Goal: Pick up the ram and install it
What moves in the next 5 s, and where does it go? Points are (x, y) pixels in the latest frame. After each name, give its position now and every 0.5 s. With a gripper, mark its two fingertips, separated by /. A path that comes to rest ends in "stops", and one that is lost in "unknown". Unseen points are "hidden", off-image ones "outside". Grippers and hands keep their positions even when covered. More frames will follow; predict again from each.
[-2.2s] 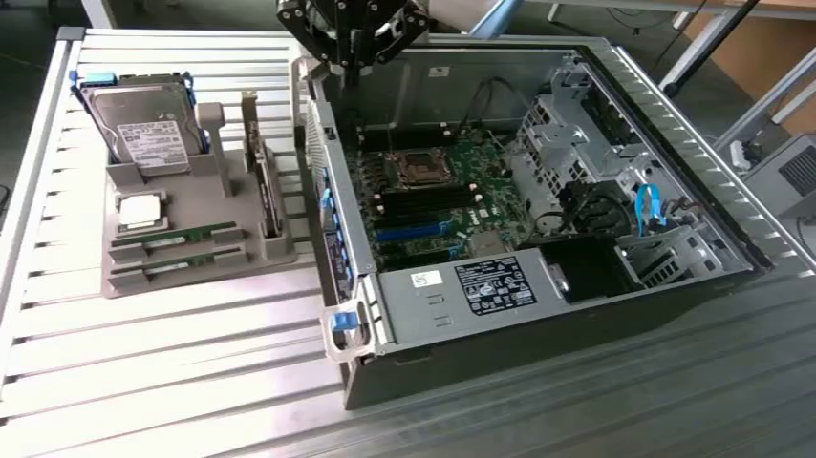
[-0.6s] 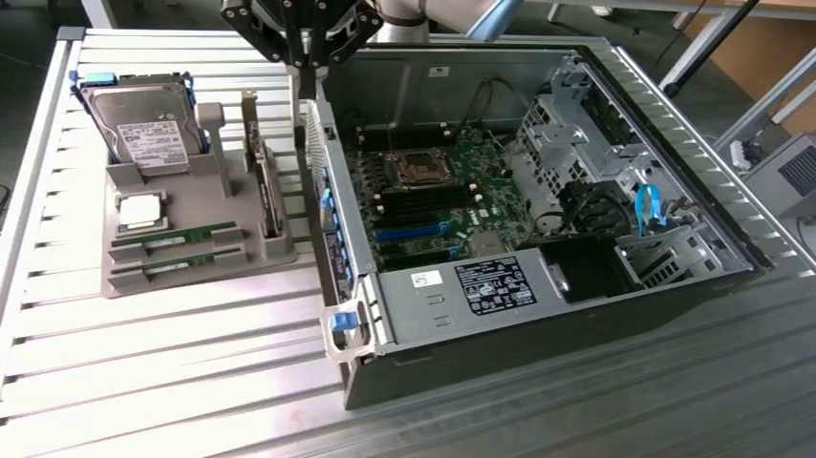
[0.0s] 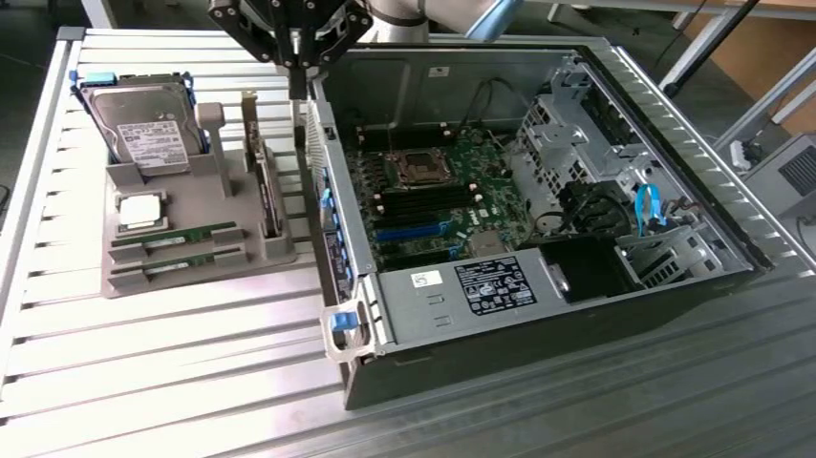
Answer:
black robot gripper: (294, 99)/(302, 99) (283, 99)/(291, 99) (272, 100)/(279, 100) (255, 100)/(263, 100) (237, 100)/(245, 100) (221, 101)/(228, 101) (207, 102)/(215, 102) (198, 103)/(206, 103) (191, 103)/(199, 103) (185, 104)/(193, 104) (179, 104)/(187, 104)

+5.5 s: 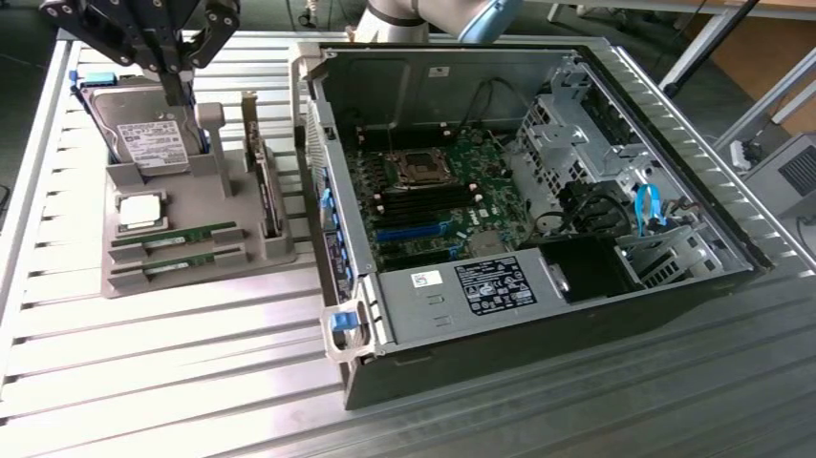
black robot gripper: (173, 104)/(181, 104) (173, 109)/(181, 109) (173, 114)/(181, 114) (173, 118)/(181, 118) stops

